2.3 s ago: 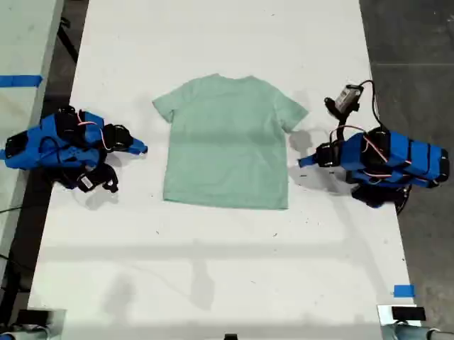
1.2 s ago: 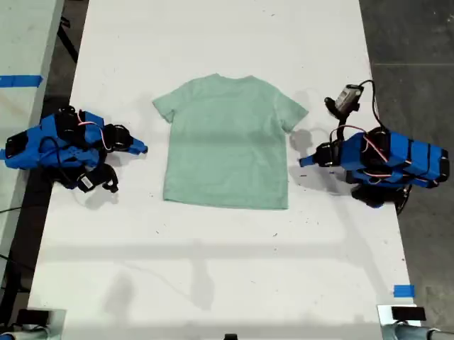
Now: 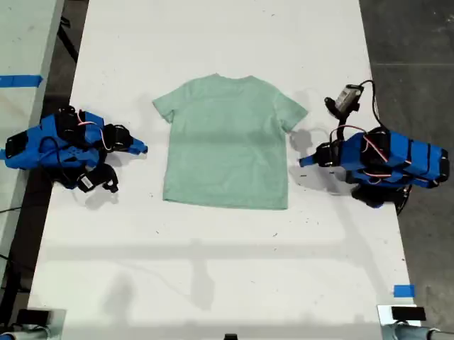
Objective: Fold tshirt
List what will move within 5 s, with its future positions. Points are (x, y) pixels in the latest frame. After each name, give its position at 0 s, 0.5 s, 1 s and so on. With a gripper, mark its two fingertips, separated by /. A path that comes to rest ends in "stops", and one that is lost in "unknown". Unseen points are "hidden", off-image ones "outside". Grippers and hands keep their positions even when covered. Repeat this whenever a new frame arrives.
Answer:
mint green t-shirt: (228, 140) (228, 140) (228, 140) (228, 140) (228, 140) (228, 140) (228, 140) (228, 140) (228, 140) (238, 141) (233, 142)
left gripper: (147, 149)/(144, 152) (147, 149)/(144, 152) (151, 160)/(140, 162) (155, 164)/(137, 162) (149, 151)/(140, 152) (140, 120)/(135, 123) (131, 90)/(126, 93) (147, 88)/(126, 91) (160, 89)/(128, 91) stops
right gripper: (299, 162)/(302, 165) (299, 162)/(302, 165) (299, 162)/(302, 165) (298, 157)/(302, 162) (298, 150)/(302, 155) (302, 124)/(312, 129) (306, 93)/(325, 100) (294, 99)/(319, 105) (285, 114)/(311, 116) (306, 113)/(310, 114) (272, 91)/(275, 93)

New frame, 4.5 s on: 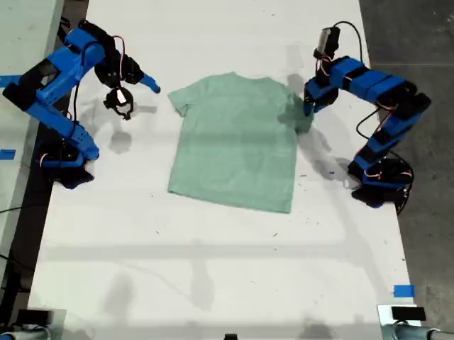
mint green t-shirt: (238, 141) (233, 142) (231, 143) (230, 143) (230, 143) (222, 137) (221, 137) (223, 138) (224, 139) (225, 140) (230, 141)
left gripper: (159, 91)/(128, 93) (161, 91)/(128, 93) (165, 92)/(132, 96) (177, 93)/(145, 97) (188, 95)/(167, 99) (172, 103)/(170, 104) (184, 84)/(181, 85) (184, 110)/(170, 109) (183, 137)/(160, 134) (177, 160)/(150, 157) (178, 170)/(152, 167)
right gripper: (306, 113)/(310, 114) (272, 91)/(275, 93) (246, 98)/(266, 104) (239, 103)/(269, 110) (254, 105)/(282, 112) (258, 111)/(285, 116) (262, 113)/(288, 118) (265, 132)/(292, 135) (268, 152)/(295, 152) (269, 175)/(297, 173) (280, 183)/(295, 182)

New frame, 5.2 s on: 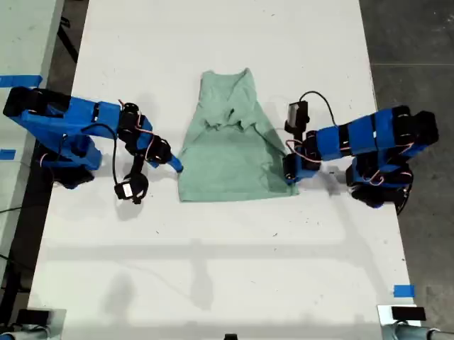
mint green t-shirt: (233, 142) (227, 143) (226, 143) (225, 143) (222, 144) (216, 145) stops
left gripper: (181, 171)/(155, 167) (178, 174)/(152, 169) (180, 174)/(154, 169) (182, 174)/(155, 169) (181, 175)/(165, 173) (178, 170)/(173, 171) (207, 174)/(196, 173) (207, 173)/(187, 168) (159, 167)/(131, 165) (142, 166)/(116, 168) (163, 168)/(137, 167)
right gripper: (288, 182)/(294, 182) (260, 178)/(264, 179) (254, 180)/(270, 180) (247, 183)/(276, 182) (250, 184)/(285, 183) (256, 183)/(290, 183) (261, 181)/(295, 182) (270, 178)/(302, 180) (284, 174)/(313, 179) (286, 173)/(315, 179) (257, 181)/(288, 182)

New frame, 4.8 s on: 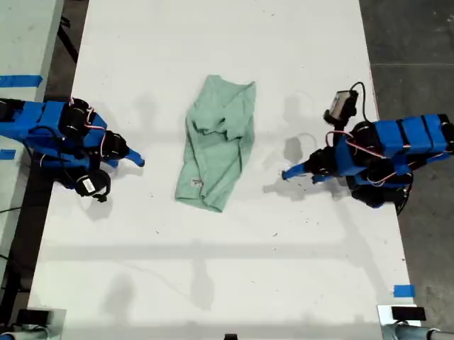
mint green t-shirt: (217, 143) (217, 143) (219, 143) (219, 142) (223, 181) (225, 180) (226, 173) (227, 166) (227, 166) (227, 166) (229, 172)
left gripper: (143, 165)/(116, 167) (194, 171)/(168, 166) (205, 188)/(188, 182) (201, 186)/(197, 186) (204, 228)/(201, 229) (205, 200)/(201, 200) (206, 178)/(202, 179) (206, 156)/(203, 157) (216, 194)/(203, 189) (230, 205)/(206, 193) (233, 208)/(204, 195)
right gripper: (282, 176)/(313, 180) (220, 190)/(252, 186) (203, 199)/(228, 195) (220, 195)/(224, 195) (247, 236)/(250, 237) (242, 203)/(245, 203) (243, 190)/(246, 191) (244, 177)/(248, 178) (246, 179)/(249, 180) (246, 178)/(250, 179) (252, 204)/(256, 205)

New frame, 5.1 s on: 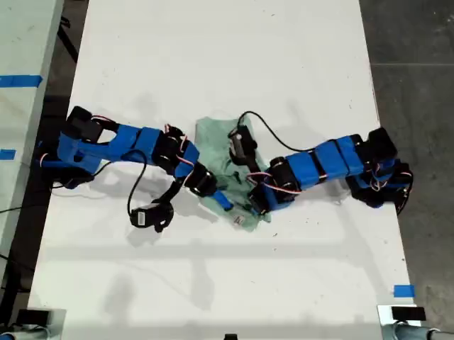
mint green t-shirt: (230, 174) (238, 200) (238, 200) (238, 200) (238, 200) (238, 200) (238, 200) (240, 206) (239, 209) (236, 201) (236, 171)
left gripper: (231, 208)/(203, 195) (218, 220)/(195, 207) (201, 211)/(177, 198) (172, 150)/(140, 147) (150, 146)/(125, 150) (189, 181)/(165, 175) (227, 221)/(202, 208) (239, 242)/(213, 229) (229, 237)/(216, 233) (219, 225)/(214, 227) (214, 171)/(209, 172)
right gripper: (254, 212)/(258, 214) (250, 273)/(270, 263) (267, 224)/(297, 213) (293, 169)/(320, 175) (293, 167)/(320, 174) (279, 191)/(310, 192) (262, 226)/(293, 221) (248, 246)/(276, 240) (251, 255)/(265, 252) (256, 239)/(261, 240) (257, 179)/(262, 180)

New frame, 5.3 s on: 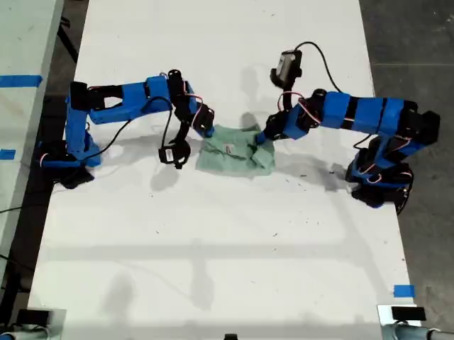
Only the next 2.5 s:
left gripper: (211, 135)/(206, 137) (214, 104)/(189, 102) (184, 120)/(167, 122) (155, 136)/(144, 141) (150, 139)/(139, 145) (152, 138)/(139, 145)
right gripper: (258, 140)/(262, 141) (272, 115)/(294, 119) (282, 140)/(298, 144) (292, 164)/(301, 170) (294, 171)/(302, 175) (295, 172)/(301, 174)

